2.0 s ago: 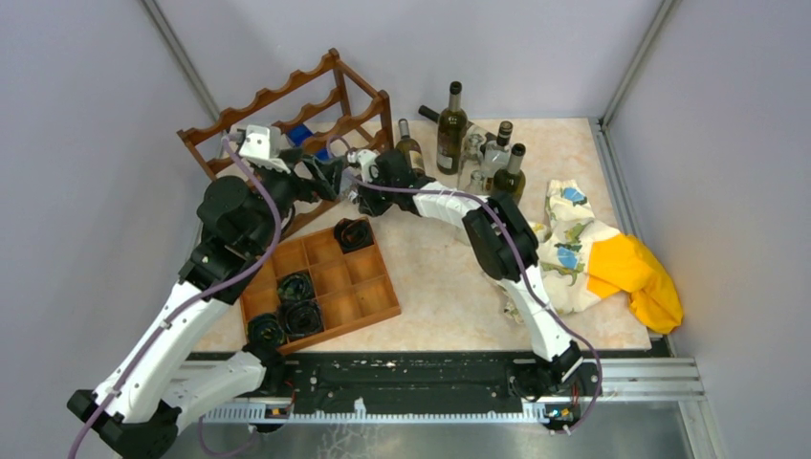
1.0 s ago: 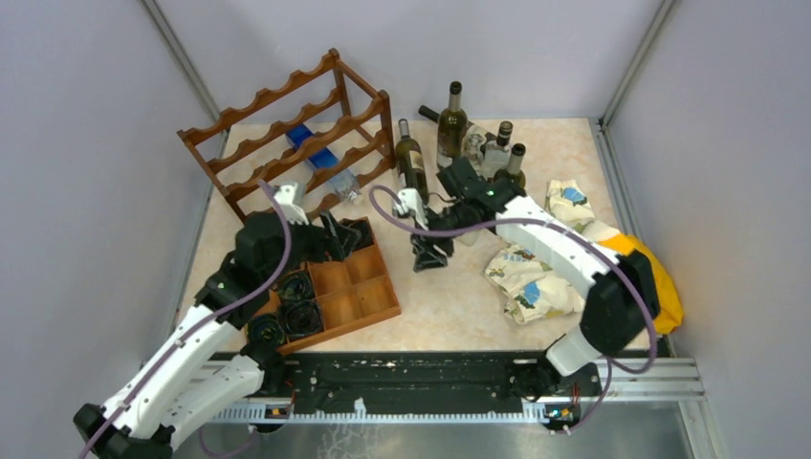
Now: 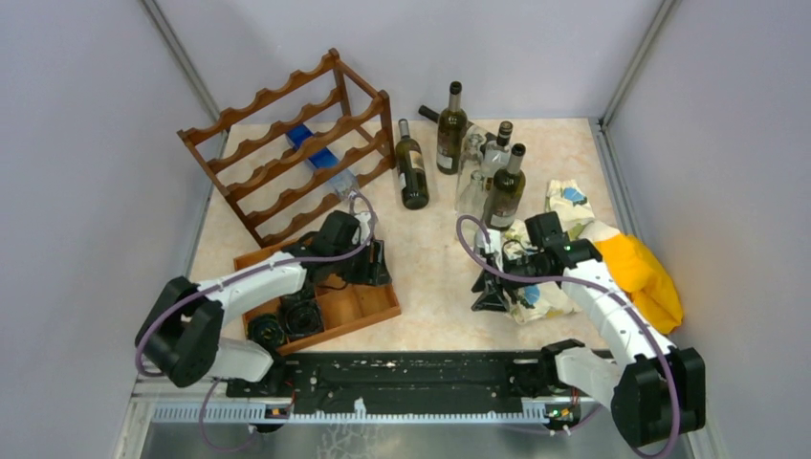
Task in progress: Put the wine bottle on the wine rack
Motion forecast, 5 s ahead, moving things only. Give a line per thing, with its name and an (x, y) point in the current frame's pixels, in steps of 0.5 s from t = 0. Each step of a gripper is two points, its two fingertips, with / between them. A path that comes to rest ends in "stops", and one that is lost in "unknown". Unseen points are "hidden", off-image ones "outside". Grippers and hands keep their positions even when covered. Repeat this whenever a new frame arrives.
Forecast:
dark wine bottle with tan label: (411, 170) (411, 170) (411, 170) (411, 170) (411, 170) (411, 170) (411, 170) (412, 171) (411, 174) (404, 196) (397, 223)
wooden compartment tray: (318, 287) (329, 297) (336, 298) stops
robot's left gripper: (372, 278)/(391, 281) (393, 297)/(409, 301) (406, 299)/(422, 303) (405, 282)/(420, 287) (378, 227)/(400, 240) (388, 183)/(418, 181) (392, 197)/(422, 193) (399, 193)/(428, 186) (399, 199)/(424, 193) (386, 216)/(413, 212) (374, 243)/(399, 240)
robot's right gripper: (472, 306)/(472, 291) (474, 303)/(476, 286) (474, 302)/(476, 285) (484, 279)/(484, 258) (480, 247)/(493, 204) (472, 235)/(486, 202) (482, 276)/(497, 251) (480, 271)/(496, 246) (479, 274)/(494, 250) (476, 272)/(487, 245) (470, 282)/(475, 254)

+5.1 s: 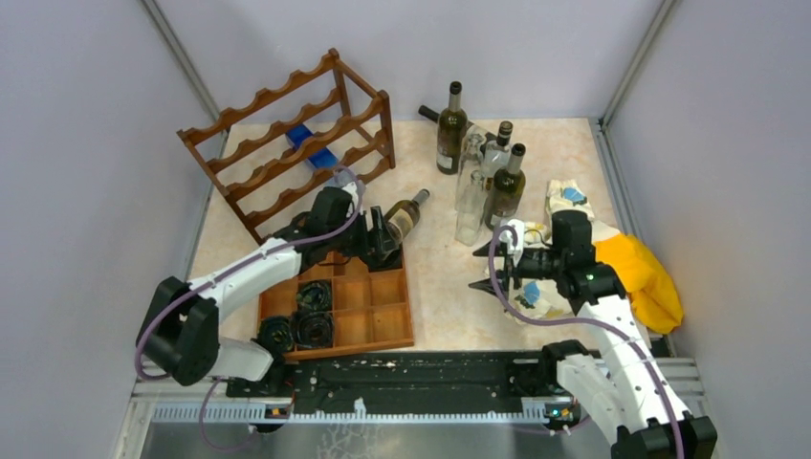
dark wine bottle with tan label: (395, 228) (394, 256) (394, 279) (396, 292) (397, 297) (398, 299) (403, 287) (405, 283) (406, 281) (401, 277) (402, 265)
robot's left gripper: (373, 249)/(397, 246) (364, 276)/(385, 277) (367, 298)/(385, 302) (369, 306)/(385, 312) (370, 309)/(384, 316) (370, 309)/(386, 315) (363, 278)/(385, 285) (362, 271)/(386, 276) (369, 268)/(385, 270) (372, 263)/(380, 256) (360, 250)/(373, 234)
robot's right gripper: (469, 282)/(474, 254) (463, 280)/(463, 251) (456, 281)/(454, 251) (451, 288)/(446, 262) (441, 294)/(436, 278) (442, 294)/(439, 283) (446, 300)/(445, 290) (446, 301)/(446, 291) (448, 304)/(448, 294) (444, 295)/(445, 286) (442, 292)/(445, 285)

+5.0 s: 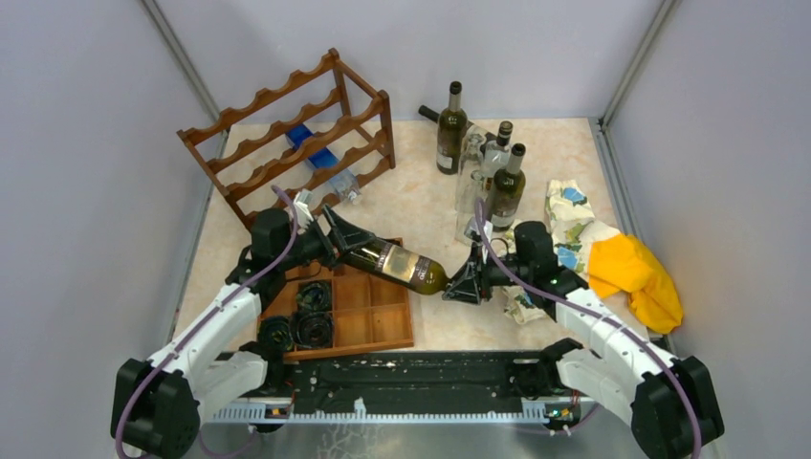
dark wine bottle with tan label: (402, 265) (403, 259) (404, 252) (400, 239) (396, 225) (400, 205) (398, 198) (391, 192) (383, 187) (373, 173) (366, 161)
robot's left gripper: (361, 251)/(374, 235) (340, 242)/(360, 226) (316, 236)/(342, 225) (294, 215)/(323, 212) (278, 202)/(310, 204) (278, 182)/(314, 184) (277, 176)/(313, 179) (277, 170)/(315, 173) (277, 163)/(315, 166) (279, 156)/(318, 160) (284, 153)/(322, 156)
robot's right gripper: (443, 292)/(445, 285) (442, 296)/(444, 290) (441, 285)/(444, 280) (439, 272)/(443, 267) (426, 258)/(433, 252) (425, 238)/(433, 233) (418, 231)/(427, 227) (409, 224)/(417, 220) (400, 216)/(408, 212) (395, 203)/(403, 199) (385, 191)/(392, 187)

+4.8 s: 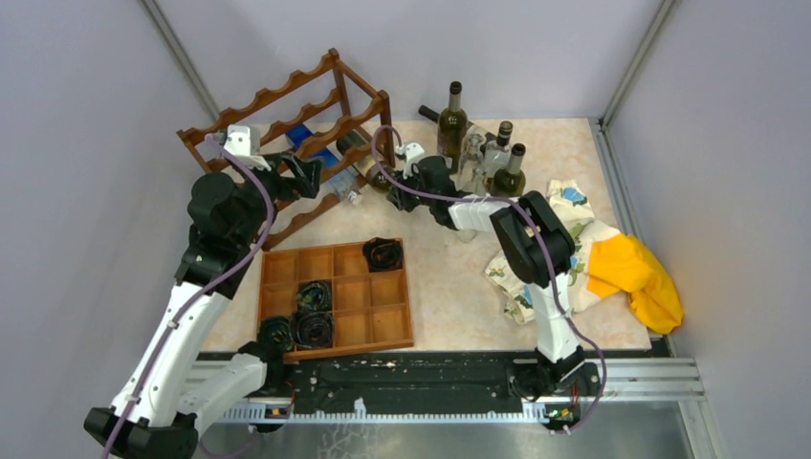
dark wine bottle with tan label: (367, 164) (364, 157) (364, 155) (363, 155) (360, 153) (357, 150) (353, 146) (350, 142) stops
robot's right gripper: (389, 195)/(397, 191) (383, 188)/(390, 184) (382, 190)/(390, 187) (383, 188)/(391, 184) (381, 182)/(388, 177) (379, 181)/(386, 176) (374, 176)/(381, 171) stops

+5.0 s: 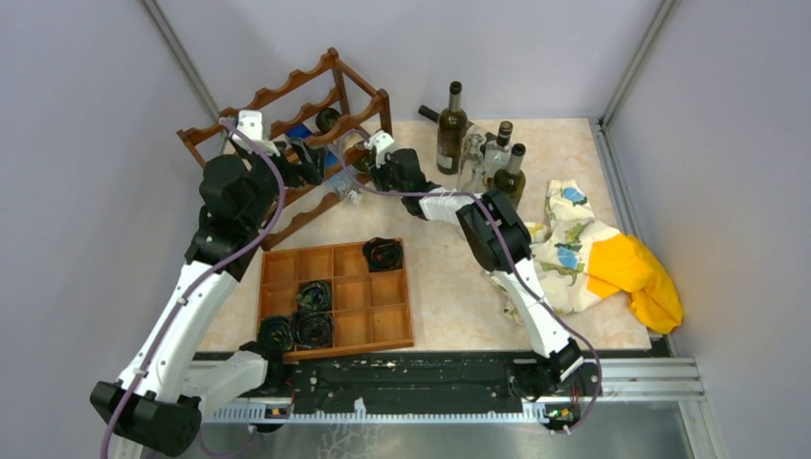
robot's right gripper: (368, 174)/(376, 168) (360, 157)/(370, 150) (364, 164)/(375, 156) (372, 176)/(382, 168) (376, 178)/(384, 172) (374, 173)/(380, 168) (372, 177)/(380, 170) (374, 181)/(381, 174) stops

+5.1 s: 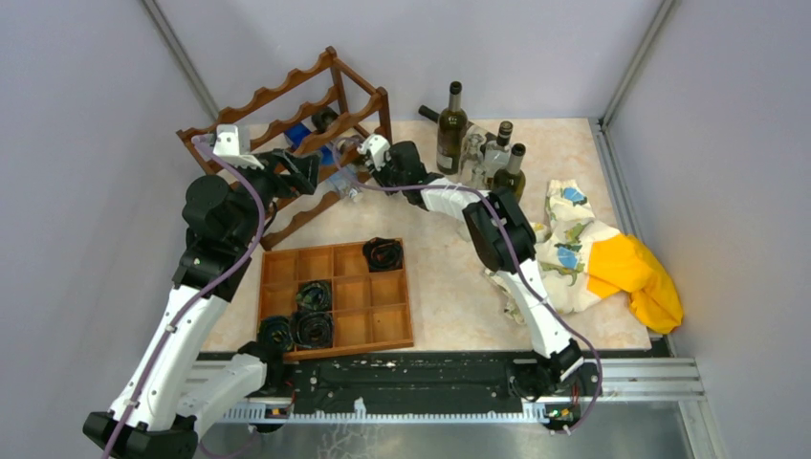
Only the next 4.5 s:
robot's left gripper: (282, 151)/(319, 151) (284, 152)/(320, 152) (287, 153)/(321, 157) (294, 162)/(321, 168) (301, 169)/(320, 178) (344, 201)/(353, 209) (385, 220)/(396, 227) (410, 205)/(433, 212) (422, 197)/(447, 213) (438, 193)/(461, 215)
robot's right gripper: (379, 181)/(385, 175) (375, 183)/(387, 169) (379, 197)/(394, 174) (378, 212)/(383, 181) (417, 259)/(411, 219) (473, 246)/(482, 207) (500, 242)/(524, 217) (499, 253)/(523, 232) (496, 261)/(519, 241) (504, 264)/(528, 245)

